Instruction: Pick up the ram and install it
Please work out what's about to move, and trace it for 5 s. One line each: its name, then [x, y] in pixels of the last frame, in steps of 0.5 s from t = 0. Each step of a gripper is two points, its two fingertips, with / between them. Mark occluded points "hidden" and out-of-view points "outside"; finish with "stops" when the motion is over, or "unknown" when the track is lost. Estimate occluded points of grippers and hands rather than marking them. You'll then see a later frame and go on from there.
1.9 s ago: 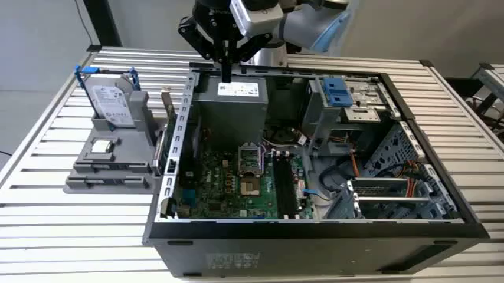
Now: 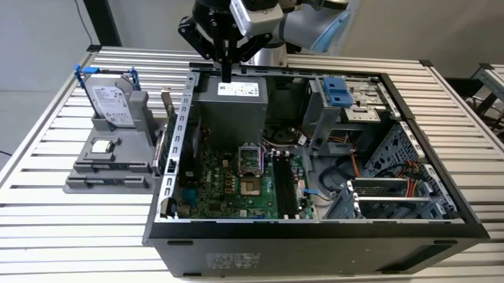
gripper: [227, 79]/[227, 79] [225, 79]/[225, 79] [219, 79]/[219, 79] [210, 79]/[210, 79] [201, 78]/[201, 78] [193, 78]/[193, 78] [184, 78]/[184, 78] [179, 77]/[179, 77] [173, 77]/[173, 77] [167, 77]/[167, 77] [160, 77]/[160, 77]

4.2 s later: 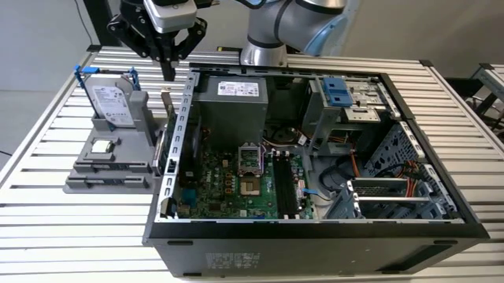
gripper: [171, 77]/[171, 77] [165, 77]/[165, 77] [157, 77]/[157, 77] [148, 76]/[148, 76] [139, 76]/[139, 76] [131, 76]/[131, 76] [120, 75]/[120, 75] [110, 75]/[110, 75] [100, 74]/[100, 74] [92, 74]/[92, 74] [85, 74]/[85, 74]

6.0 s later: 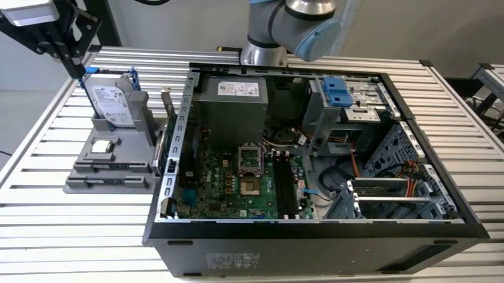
gripper: [79, 74]/[79, 74] [77, 77]/[77, 77] [73, 83]/[73, 83] [69, 89]/[69, 89] [64, 96]/[64, 96] [62, 100]/[62, 100] stops

